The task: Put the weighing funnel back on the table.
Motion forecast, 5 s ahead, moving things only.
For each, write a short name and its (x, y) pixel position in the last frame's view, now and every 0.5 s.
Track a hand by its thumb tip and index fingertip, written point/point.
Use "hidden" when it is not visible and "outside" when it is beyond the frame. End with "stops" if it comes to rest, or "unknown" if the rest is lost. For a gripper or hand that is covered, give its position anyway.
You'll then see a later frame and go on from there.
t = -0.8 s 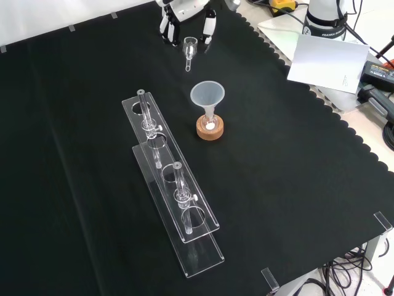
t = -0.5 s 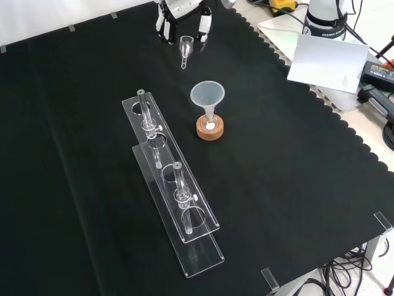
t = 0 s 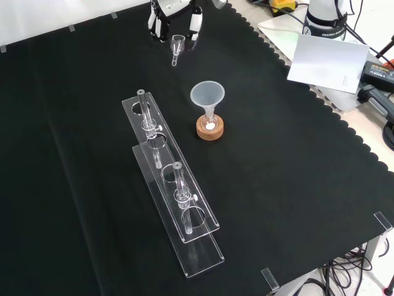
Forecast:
clear glass weighing funnel: (177, 47) (166, 51) (147, 63) (141, 75) (141, 88) (141, 97) (141, 104) (142, 108) stops
five-fingered robot hand: (192, 46)/(163, 41) (180, 49)/(152, 44) (162, 61)/(134, 57) (155, 73)/(127, 70) (153, 86)/(127, 84) (153, 95)/(127, 93) (153, 102)/(128, 99) (154, 106)/(129, 103) stops

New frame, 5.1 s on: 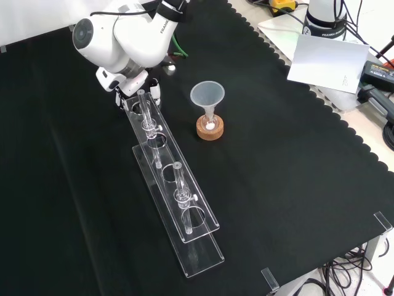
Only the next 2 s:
five-fingered robot hand: (156, 108)/(130, 105) (156, 106)/(128, 106) (156, 104)/(124, 107) (155, 100)/(121, 107) (155, 96)/(118, 102)

